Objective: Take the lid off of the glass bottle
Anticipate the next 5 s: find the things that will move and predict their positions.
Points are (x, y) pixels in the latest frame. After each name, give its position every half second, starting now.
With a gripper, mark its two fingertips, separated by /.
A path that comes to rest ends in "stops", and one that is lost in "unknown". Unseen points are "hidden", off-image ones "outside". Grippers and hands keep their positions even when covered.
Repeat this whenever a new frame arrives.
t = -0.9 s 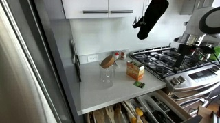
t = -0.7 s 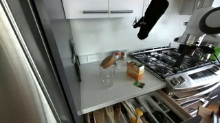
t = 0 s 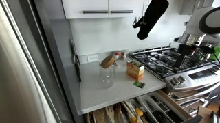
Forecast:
round cork lid: (108, 62) (108, 62) (108, 62) (108, 62) (108, 62) (108, 62) (108, 62) (108, 62) (107, 62) (106, 59) (107, 47)
gripper: (177, 71)/(174, 73) (169, 70)/(166, 72) (140, 67)/(132, 64) (135, 66)/(126, 62) (130, 64)/(121, 57) (122, 63)/(113, 55) (116, 62)/(109, 54) (115, 61)/(109, 55) (112, 59)/(109, 56) (111, 58)/(109, 54) (112, 46)/(110, 42)

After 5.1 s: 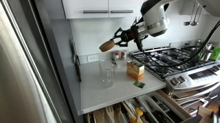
round cork lid: (107, 46) (123, 49) (127, 51) (130, 59) (130, 69) (128, 75) (126, 81) (128, 83) stops
gripper: (113, 45)/(111, 41) (126, 48)/(125, 43) (132, 51)/(131, 47) (133, 56)/(131, 51) (136, 72)/(134, 68) (133, 78)/(131, 75) (131, 78)/(128, 75) (136, 79)/(129, 72) (138, 73)/(130, 68) (144, 68)/(136, 66) (148, 61)/(139, 59)

